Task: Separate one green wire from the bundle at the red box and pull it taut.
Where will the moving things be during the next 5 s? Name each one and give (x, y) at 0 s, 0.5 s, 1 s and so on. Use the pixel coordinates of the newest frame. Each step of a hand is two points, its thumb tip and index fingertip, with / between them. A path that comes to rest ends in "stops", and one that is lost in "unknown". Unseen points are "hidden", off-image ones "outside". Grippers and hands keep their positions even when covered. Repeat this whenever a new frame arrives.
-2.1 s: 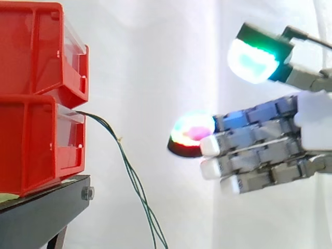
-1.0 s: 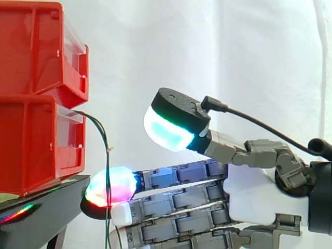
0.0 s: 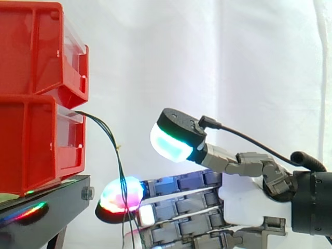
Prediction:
green wire bundle: (120, 166) (122, 167) (124, 167) (128, 169) (129, 169) (179, 160) (203, 154) (189, 156) (187, 150) (185, 148) (182, 148)
five-fingered robot hand: (156, 144)/(107, 193) (156, 139)/(106, 186) (157, 135)/(105, 179) (145, 171)/(88, 215) (145, 172)/(82, 222) (168, 115)/(105, 168) (171, 92)/(118, 141) (156, 100)/(120, 140) (144, 94)/(121, 126) (138, 88)/(118, 121) (132, 95)/(118, 120)

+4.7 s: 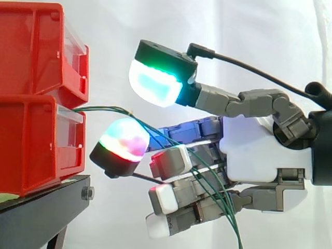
green wire bundle: (181, 149) (183, 147) (185, 137) (181, 142) (180, 143) (188, 138) (197, 130) (205, 124) (216, 120) (223, 121) (229, 121)
five-fingered robot hand: (136, 89)/(117, 124) (130, 99)/(119, 117) (128, 80)/(116, 103) (131, 94)/(121, 110) (135, 95)/(126, 114) (139, 95)/(131, 109) (142, 84)/(134, 101) (145, 70)/(139, 92) (149, 62)/(147, 84) (152, 66)/(153, 82) (156, 70)/(159, 80)

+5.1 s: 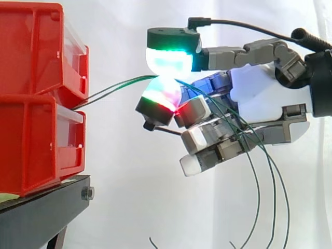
green wire bundle: (231, 121) (233, 112) (233, 108) (233, 110) (233, 111) (233, 112) (234, 111) (233, 110) (232, 110) stops
five-fingered robot hand: (157, 71)/(160, 80) (158, 45)/(160, 68) (160, 55)/(162, 64) (160, 45)/(161, 66) (162, 47)/(161, 67) (166, 58)/(161, 67) (165, 55)/(162, 67) (162, 49)/(162, 68) (162, 61)/(162, 69) (161, 60)/(161, 69) (160, 61)/(159, 69)

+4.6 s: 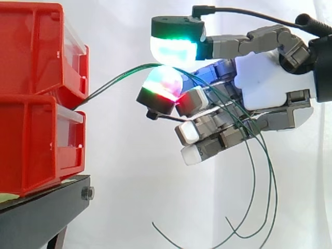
five-fingered robot hand: (161, 60)/(160, 69) (160, 61)/(158, 69) (160, 61)/(156, 69) (159, 59)/(156, 70) (159, 56)/(156, 70) (160, 53)/(156, 69) (162, 50)/(155, 68) (164, 47)/(155, 67) (160, 49)/(158, 66) (161, 51)/(157, 63) (160, 40)/(158, 64)

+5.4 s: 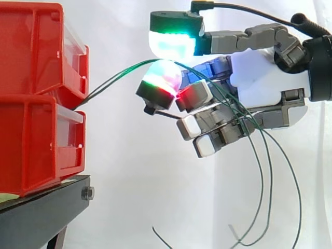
green wire bundle: (233, 108) (236, 106) (238, 104) (237, 104) (235, 107) (250, 105) (270, 100) (268, 100) (266, 100) (266, 98) (248, 99)
five-fingered robot hand: (159, 55)/(160, 63) (160, 48)/(160, 64) (160, 41)/(159, 66) (160, 38)/(156, 69) (160, 40)/(152, 73) (160, 42)/(153, 72) (160, 48)/(154, 71) (160, 54)/(155, 70) (161, 59)/(156, 70) (164, 54)/(155, 63) (163, 44)/(159, 60)

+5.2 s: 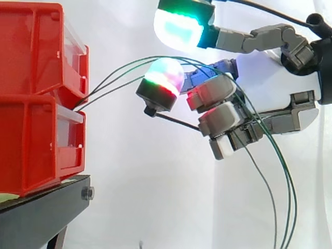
green wire bundle: (235, 101) (219, 104) (229, 107) (226, 108) (224, 107) (226, 109) (229, 109) (232, 108) (228, 109) (227, 108) (230, 106)
five-fingered robot hand: (162, 39)/(162, 62) (164, 51)/(163, 62) (162, 48)/(161, 63) (162, 41)/(158, 67) (169, 57)/(162, 66) (166, 58)/(166, 66) (171, 63)/(166, 67) (170, 53)/(165, 68) (165, 50)/(165, 68) (164, 53)/(165, 66) (162, 41)/(165, 63)

